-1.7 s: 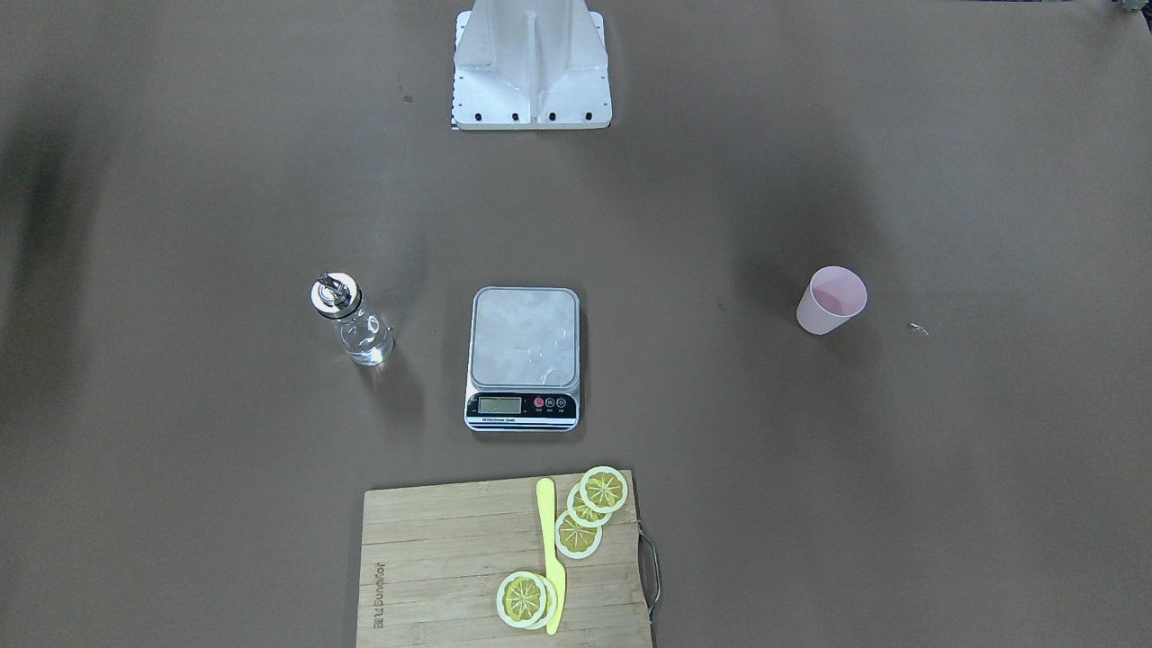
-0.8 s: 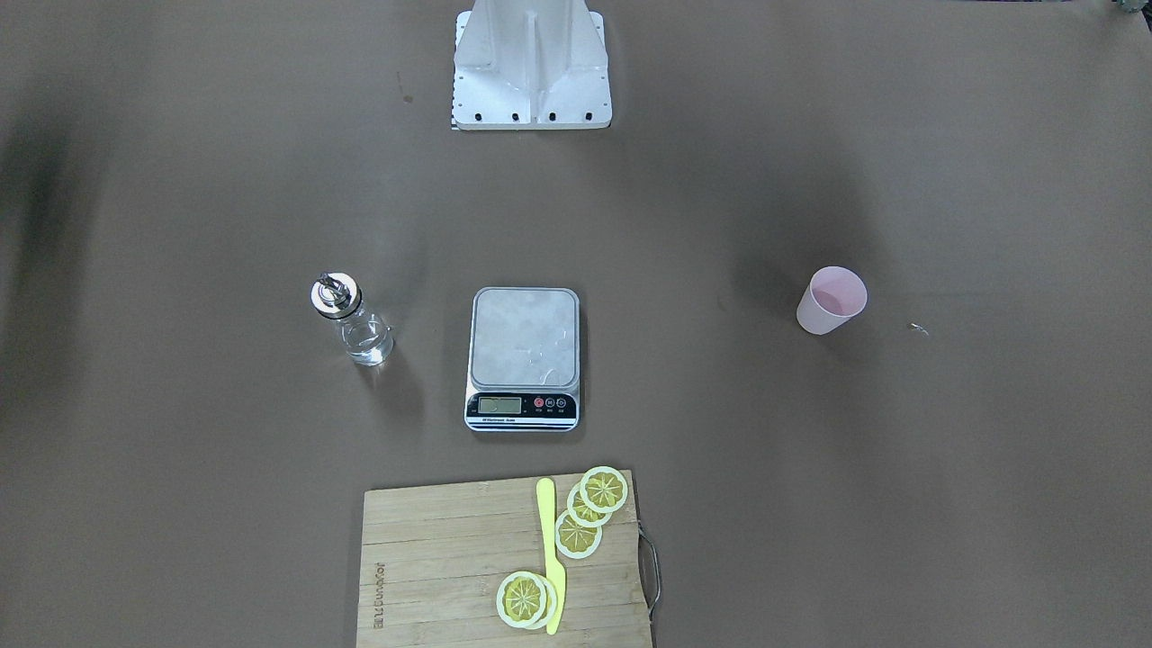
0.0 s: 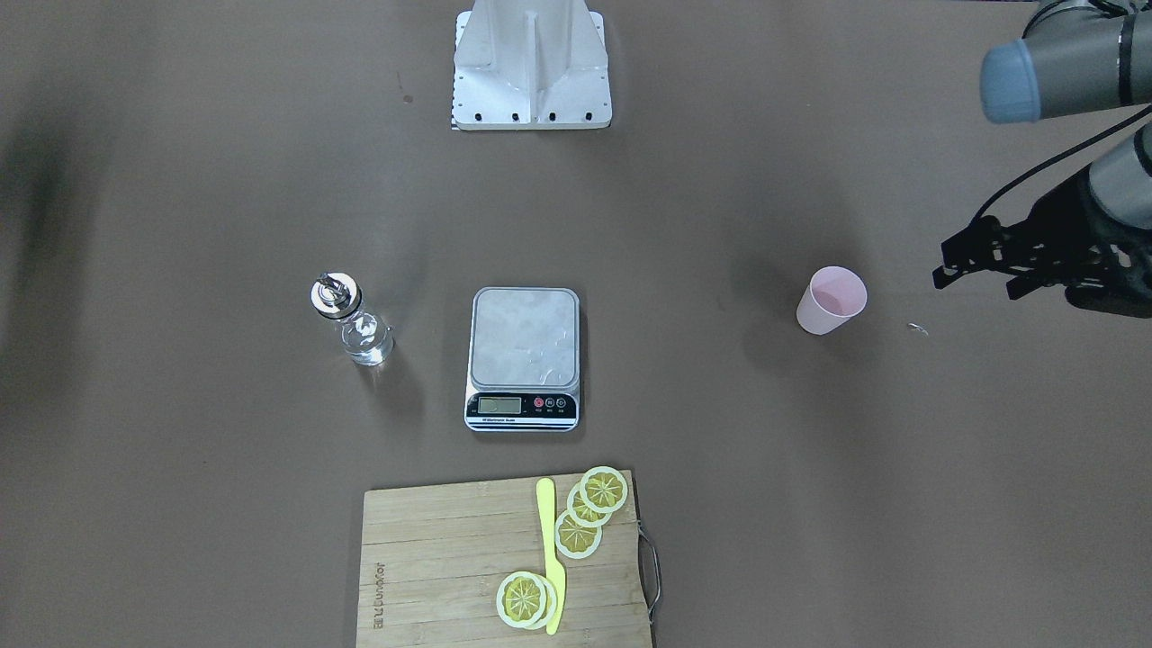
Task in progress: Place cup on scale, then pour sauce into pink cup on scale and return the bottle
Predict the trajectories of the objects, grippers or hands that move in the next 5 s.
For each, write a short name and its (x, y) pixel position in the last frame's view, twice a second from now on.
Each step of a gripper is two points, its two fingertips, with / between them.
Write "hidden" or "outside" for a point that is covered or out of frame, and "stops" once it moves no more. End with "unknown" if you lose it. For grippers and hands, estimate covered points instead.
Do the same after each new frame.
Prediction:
pink plastic cup: (830, 301) (830, 301) (830, 301) (830, 301) (830, 301) (830, 301) (825, 299) (797, 293) (769, 286) (696, 285) (602, 287)
robot's left gripper: (1009, 293)/(941, 283) (970, 299)/(902, 291) (940, 303)/(877, 295) (920, 300)/(860, 292) (895, 297)/(842, 290) (880, 298)/(838, 292) (865, 303)/(840, 299) (850, 299)/(849, 298) (810, 289)/(809, 289) (714, 265)/(712, 265) (604, 262)/(602, 262)

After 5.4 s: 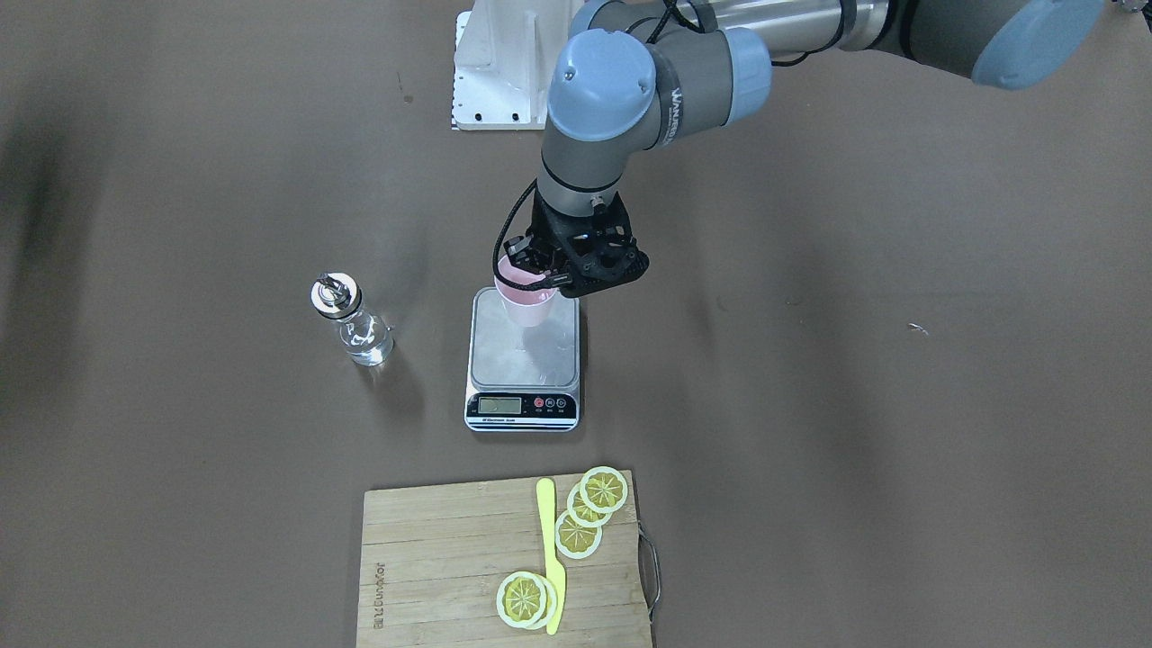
pink plastic cup: (526, 288) (518, 305) (513, 311) stops
robot's left gripper: (556, 282)/(554, 282) (544, 305)/(543, 305) (540, 304)/(539, 305) (548, 297)/(524, 302) (599, 276)/(534, 287) (723, 267)/(649, 268) (896, 295)/(817, 286) (991, 309)/(907, 297) (1061, 312)/(977, 293) (1072, 314)/(988, 294) (1082, 316)/(997, 296)
robot's right gripper: outside outside outside outside outside outside outside (63, 257)/outside (126, 252)/(50, 299) (188, 262)/(110, 305) (275, 246)/(207, 286)

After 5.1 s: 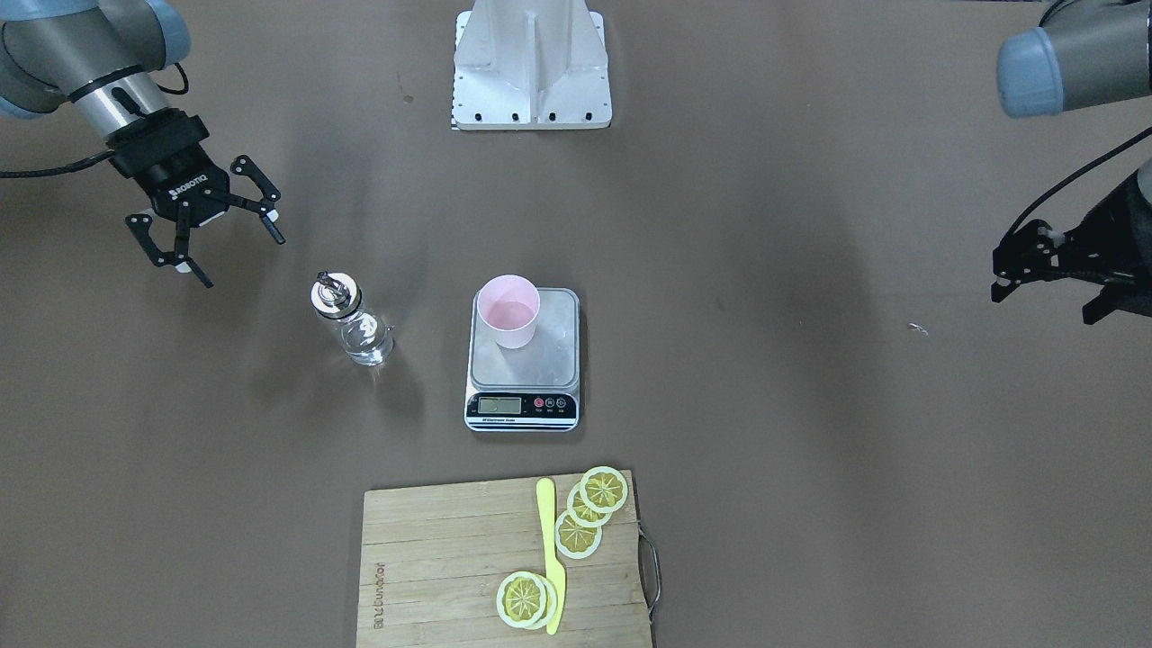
robot's right gripper: (292, 241)/(226, 280) (339, 228)/(277, 263) (369, 228)/(309, 262) (362, 234)/(300, 268) (367, 247)/(304, 280) (361, 269)/(298, 300) (375, 283)/(313, 314) (385, 281)/(323, 314) (379, 290)/(315, 322) (384, 304)/(320, 335) (390, 314)/(327, 344)

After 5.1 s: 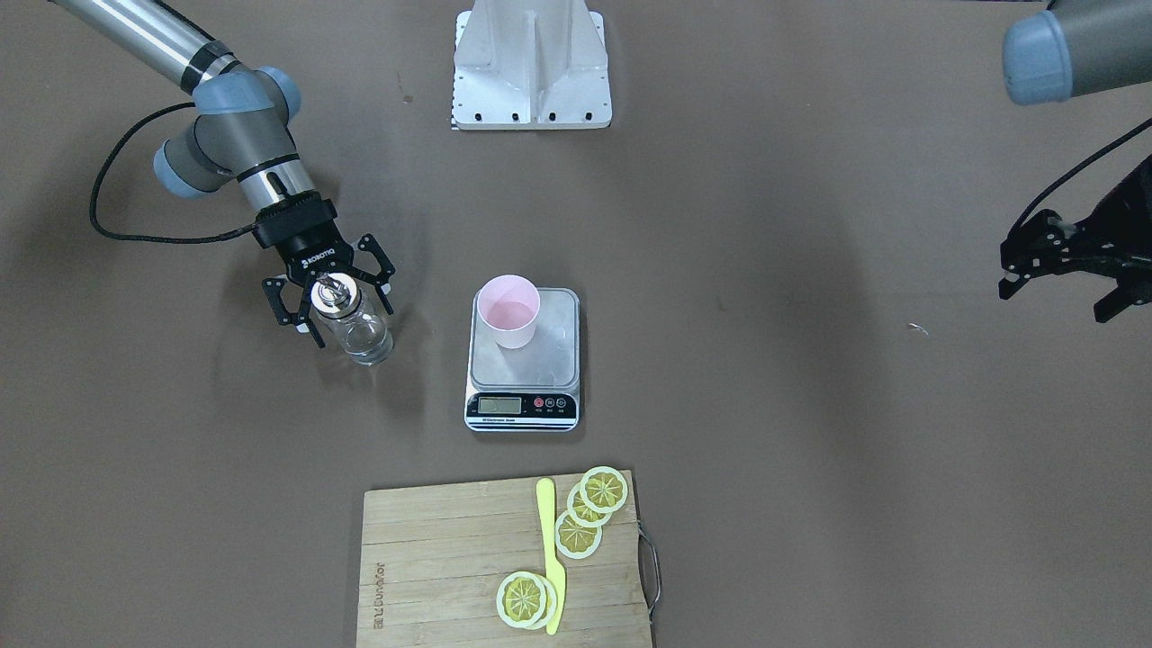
glass bottle with metal spout: (355, 322) (355, 322) (355, 322) (355, 322) (355, 322) (355, 318) (356, 311) (355, 301) (329, 259) (326, 247) (331, 246)
robot's left gripper: (1094, 314)/(1006, 293) (1094, 314)/(1006, 293) (1094, 314)/(1006, 294) (1094, 315)/(1006, 294) (1095, 315)/(1006, 295) (1095, 316)/(1007, 296) (1095, 318)/(1007, 297) (1096, 319)/(1008, 299) (1102, 320)/(1014, 298) outside/(1085, 298) outside/(1121, 298)
robot's right gripper: (390, 316)/(327, 346) (394, 325)/(332, 356) (398, 326)/(336, 358) (396, 329)/(337, 359) (393, 334)/(347, 359) (389, 335)/(345, 358) (388, 333)/(343, 356) (394, 319)/(347, 342) (366, 282)/(313, 300) (345, 268)/(291, 278) (348, 269)/(298, 274)

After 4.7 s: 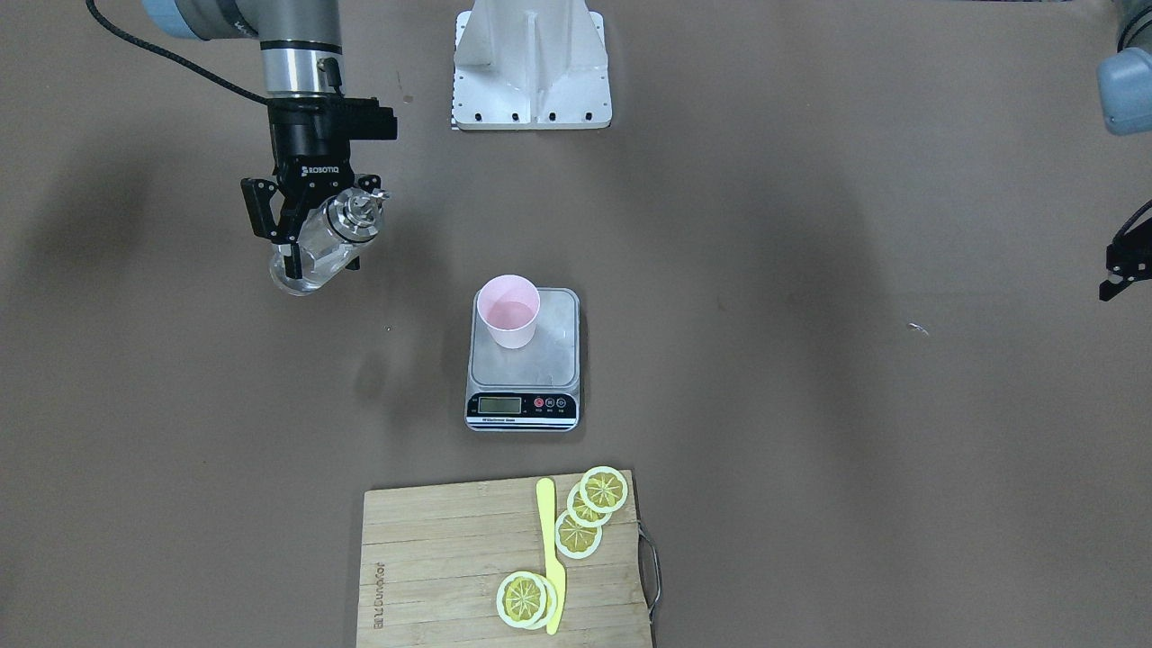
glass bottle with metal spout: (326, 243) (335, 248) (345, 253) (353, 266) (360, 287) (369, 304) (382, 311) (388, 307) (386, 307) stops
robot's left gripper: outside/(1106, 295) outside/(1132, 297) outside/(1147, 287) outside outside outside outside stops
robot's right gripper: (348, 269)/(296, 277) (354, 267)/(306, 272) (355, 282)/(312, 286) (364, 315)/(325, 319) (361, 322)/(327, 326) (366, 329)/(335, 332) (378, 333)/(352, 336) (381, 329)/(358, 331) (376, 329)/(355, 331) (369, 330)/(350, 332) (366, 332)/(349, 334)

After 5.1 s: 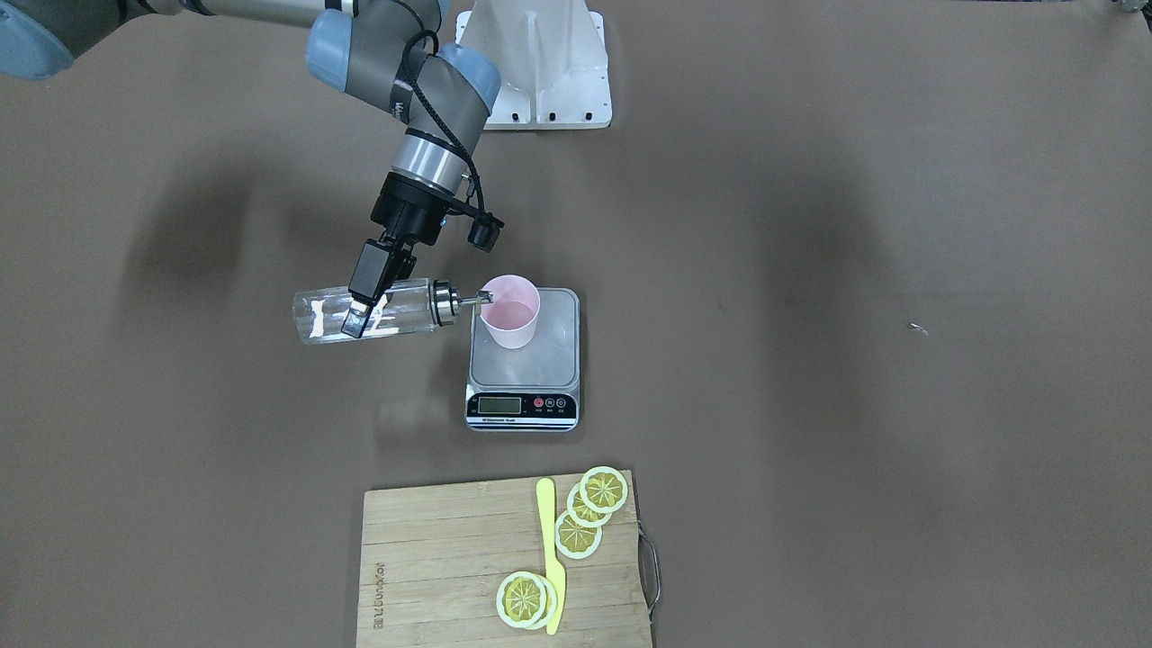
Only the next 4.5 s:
glass bottle with metal spout: (378, 311) (379, 313) (379, 315) (379, 317) (378, 319) (378, 320) (385, 317) (400, 314) (414, 305) (367, 278)
robot's right gripper: (365, 333)/(349, 335) (362, 335)/(347, 338) (364, 336)/(351, 339) (362, 341)/(350, 344) (359, 342)/(350, 345) (357, 342)/(350, 345) (366, 339)/(355, 341) (394, 338)/(371, 341) (428, 330)/(391, 341) (370, 292)/(322, 307)

